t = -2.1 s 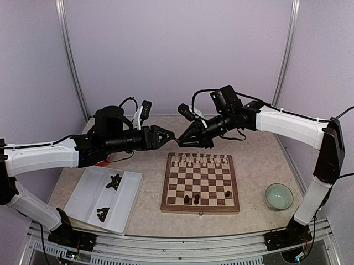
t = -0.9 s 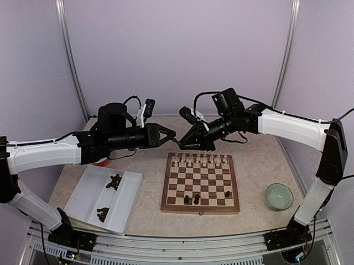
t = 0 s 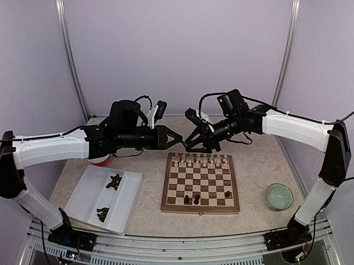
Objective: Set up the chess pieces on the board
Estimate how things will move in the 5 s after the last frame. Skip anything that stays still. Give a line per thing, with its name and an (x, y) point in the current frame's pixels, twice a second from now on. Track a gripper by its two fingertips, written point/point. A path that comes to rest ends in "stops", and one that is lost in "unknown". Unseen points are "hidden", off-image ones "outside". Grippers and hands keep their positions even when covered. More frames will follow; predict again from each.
dark chess piece: (184, 144) (207, 174) (206, 186) (204, 197) (204, 199) stops
robot's left gripper: (179, 139)/(181, 139) (206, 168)/(208, 169) (208, 190)/(210, 192) (206, 195)/(208, 197) (206, 195)/(208, 197) (207, 195)/(209, 198) (206, 194)/(211, 201) (202, 155)/(221, 169) (167, 66)/(174, 48) (173, 67)/(175, 47) (147, 89)/(160, 81)
robot's right gripper: (188, 149)/(188, 142) (236, 152)/(239, 144) (236, 151)/(239, 142) (236, 151)/(239, 142) (235, 151)/(238, 142) (235, 152)/(238, 143) (235, 152)/(238, 143) (235, 152)/(238, 143) (233, 151)/(236, 143) (233, 152)/(236, 145) (235, 150)/(238, 141)

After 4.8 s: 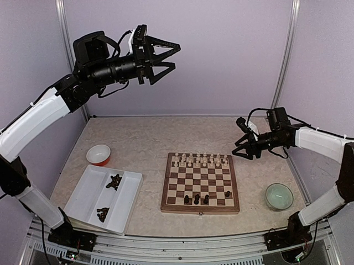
dark chess piece: (111, 184) (111, 184) (111, 184) (111, 184) hidden hidden hidden (154, 165) (168, 177) (174, 185) hidden
robot's left gripper: (174, 65)/(179, 47) (105, 118)/(126, 116) (93, 148)/(99, 146) (106, 179)/(112, 176) (112, 186)/(116, 185) (114, 188)/(117, 188) (110, 174)/(112, 174) (142, 160)/(144, 160) (171, 178)/(172, 179) (177, 185)/(177, 185) (178, 183)/(179, 183)
robot's right gripper: (233, 152)/(236, 145) (236, 137)/(239, 128) (237, 139)/(239, 129) (237, 143)/(239, 133) (236, 148)/(238, 138) (236, 149)/(238, 139) (237, 143)/(237, 133) (214, 153)/(211, 140) (189, 174)/(181, 159) (183, 183)/(177, 171) (180, 183)/(178, 179)

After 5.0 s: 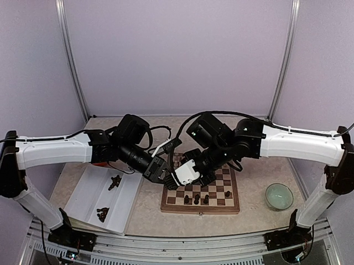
dark chess piece: hidden (197, 152) (201, 144) (203, 140) (203, 141) (204, 142) (211, 155) (216, 181) (215, 198) (213, 200) (212, 201)
robot's left gripper: (178, 183)/(179, 183) (164, 155)/(169, 157) (180, 137)/(188, 145) (194, 138)/(203, 147) (197, 137)/(203, 143) (202, 137)/(204, 139) (206, 137)/(208, 138) (219, 185)/(219, 187) (220, 194)/(220, 196) (216, 198)/(217, 201) (215, 196)/(218, 203)
robot's right gripper: (180, 183)/(178, 179) (193, 165)/(192, 161) (202, 148)/(201, 145) (202, 148)/(201, 145) (202, 149)/(200, 146) (201, 150)/(200, 147) (230, 145)/(229, 135) (239, 150)/(240, 141) stops

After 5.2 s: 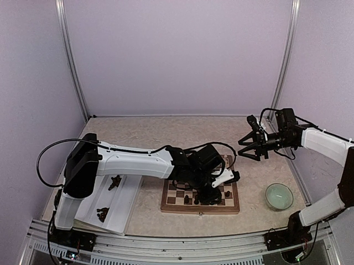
robot's left gripper: (217, 195)/(220, 203) (212, 183)/(216, 188) (210, 182)/(210, 183) (206, 190)/(207, 191) (207, 194)/(207, 195) (206, 197)/(206, 198) (204, 184)/(205, 187) (150, 162)/(159, 166) (110, 171)/(118, 171) (111, 181)/(119, 181) (107, 186)/(115, 185)
robot's right gripper: (239, 153)/(239, 143) (239, 153)/(239, 143) (239, 154)/(239, 144) (239, 155)/(239, 145) (239, 155)/(239, 146) (239, 156)/(239, 146) (239, 156)/(239, 147) (239, 156)/(239, 147) (240, 141)/(240, 132) (234, 137)/(233, 126) (234, 140)/(233, 129)

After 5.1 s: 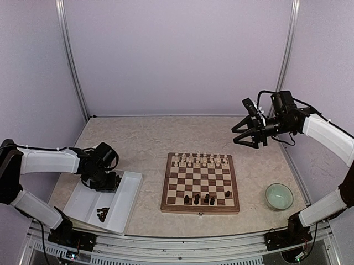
dark chess piece: hidden hidden (120, 168) (153, 159) (181, 178) hidden hidden (190, 149) (189, 146) (191, 145) (189, 154)
robot's left gripper: (108, 188)/(114, 188) (115, 189)/(117, 189) (111, 172)/(112, 172) (159, 166)/(160, 166) (180, 182)/(181, 182) (183, 182)/(184, 182) (167, 161)/(172, 165) (180, 138)/(189, 139) (185, 147)/(191, 146) (190, 145)/(194, 144) (192, 146)/(193, 146)
robot's right gripper: (234, 141)/(233, 131) (236, 140)/(234, 130) (229, 149)/(226, 138) (205, 162)/(198, 143) (193, 183)/(185, 167) (185, 180)/(183, 176) (190, 166)/(189, 163) (187, 155)/(188, 152) (187, 152)/(188, 149) (189, 152)/(189, 149) (192, 157)/(193, 145)

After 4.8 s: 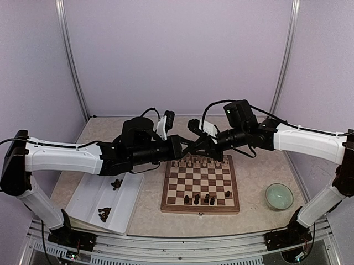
dark chess piece: (192, 146) (184, 165) hidden hidden hidden hidden (178, 199) stops
robot's left gripper: (192, 144)/(194, 144) (181, 164)/(182, 164) (171, 201)/(173, 202) (176, 199)/(177, 200) (176, 198)/(179, 200) (175, 198)/(181, 203) (151, 189)/(163, 195) (101, 199)/(111, 201) (99, 208)/(109, 212) (104, 208)/(108, 210) (105, 208)/(107, 209)
robot's right gripper: (190, 152)/(191, 149) (211, 149)/(214, 134) (215, 148)/(218, 134) (215, 149)/(218, 135) (215, 149)/(218, 135) (215, 149)/(218, 135) (215, 149)/(218, 135) (215, 149)/(217, 136) (214, 151)/(217, 137) (213, 153)/(216, 140) (213, 155)/(215, 142)

